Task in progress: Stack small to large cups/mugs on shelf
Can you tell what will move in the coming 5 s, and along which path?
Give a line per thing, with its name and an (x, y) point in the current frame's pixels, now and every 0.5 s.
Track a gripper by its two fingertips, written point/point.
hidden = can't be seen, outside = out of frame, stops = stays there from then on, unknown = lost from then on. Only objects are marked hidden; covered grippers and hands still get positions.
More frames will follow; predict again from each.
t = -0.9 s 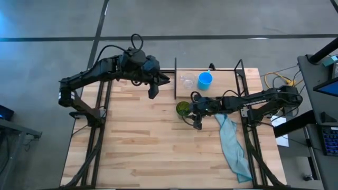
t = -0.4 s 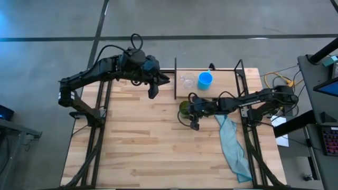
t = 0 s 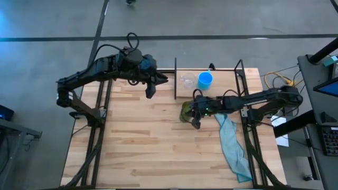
green textured cup: (187, 112) hidden hidden hidden hidden (226, 82) stops
robot's left gripper: (168, 78)/(168, 80) (165, 77)/(165, 79) (164, 77)/(165, 79) (164, 77)/(165, 79) (164, 78)/(164, 80) (164, 78)/(164, 80) (164, 78)/(164, 80) (161, 79)/(161, 80) (151, 78)/(152, 79) (145, 79)/(145, 81) (138, 79)/(139, 81)
robot's right gripper: (185, 114)/(185, 114) (207, 96)/(207, 96) (215, 86)/(215, 86) (218, 80)/(218, 80) (217, 79)/(217, 79) (217, 79)/(218, 79) (216, 77)/(219, 75) (226, 81)/(229, 80) (232, 83)/(233, 82) (243, 85)/(243, 83) (240, 88)/(239, 86)

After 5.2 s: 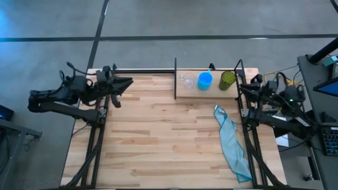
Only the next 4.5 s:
robot's left gripper: (134, 78)/(135, 80) (129, 86)/(130, 87) (123, 90)/(124, 91) (130, 96)/(130, 96) stops
robot's right gripper: (239, 87)/(239, 85) (229, 91)/(229, 89) (221, 92)/(221, 91) (219, 93)/(219, 92) (218, 94)/(218, 93) stops

